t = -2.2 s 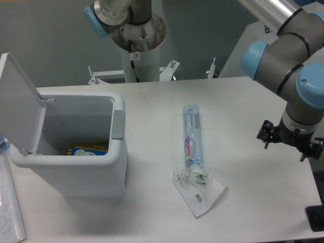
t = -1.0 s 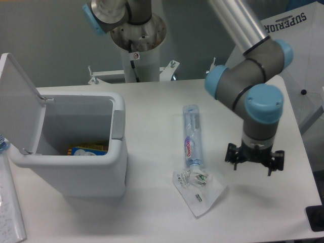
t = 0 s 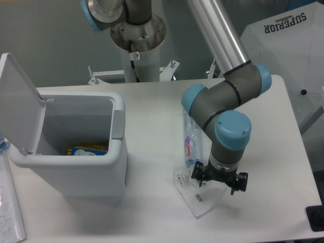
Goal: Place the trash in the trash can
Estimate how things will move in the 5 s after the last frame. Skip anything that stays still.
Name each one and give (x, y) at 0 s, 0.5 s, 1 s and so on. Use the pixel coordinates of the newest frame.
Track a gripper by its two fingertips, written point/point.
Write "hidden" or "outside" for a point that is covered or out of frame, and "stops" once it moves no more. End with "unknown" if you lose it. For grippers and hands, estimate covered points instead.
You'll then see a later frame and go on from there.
clear plastic bag with label: (199, 190) (199, 190) (196, 190) (189, 192) (194, 201) (190, 202) (150, 179) (111, 156) (85, 138) (78, 131) (81, 136)
gripper: (233, 192)/(203, 185) (232, 198)/(203, 189) (223, 198)/(198, 191) (204, 195)/(204, 195) (210, 199)/(210, 199) (223, 210)/(223, 210) (206, 192)/(206, 192) (144, 156)/(144, 156) (114, 131)/(114, 131) (104, 128)/(95, 124) (124, 125)/(84, 108)

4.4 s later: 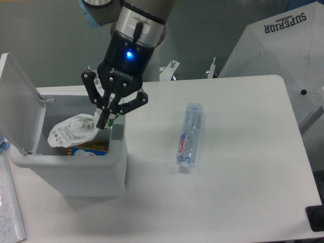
clear plastic bag with label: (77, 130) (80, 135) (84, 139) stops
gripper: (101, 127)/(100, 127) (120, 125)/(81, 107) (177, 126)/(137, 114) (225, 154)/(188, 146) (232, 165)/(201, 160) (224, 165)/(196, 161) (221, 165)/(194, 160) (220, 164)/(193, 160) (215, 166)/(189, 163) (202, 170)/(175, 167) (199, 168)/(173, 164)

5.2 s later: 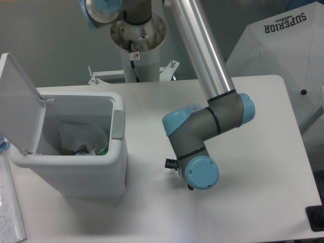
clear plastic water bottle: (190, 136) (190, 136) (192, 139) (194, 142) (198, 151) (202, 165) (185, 155) (145, 120) (92, 94) (87, 113) (89, 137)
gripper: (198, 168)/(174, 164) (189, 166)/(177, 164) (183, 165)/(183, 165) (192, 167)/(192, 167) (200, 175)/(200, 175) (211, 188)/(211, 188) (208, 169)/(208, 169) (157, 111)/(157, 111) (89, 74)/(89, 74) (67, 95)/(67, 95) (85, 120)/(54, 91)

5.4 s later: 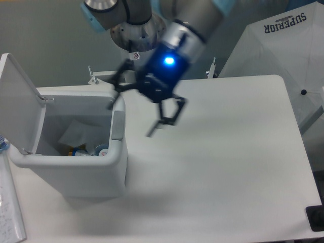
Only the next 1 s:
gripper: (144, 134)/(110, 110) (228, 154)/(192, 135) (267, 170)/(231, 162)

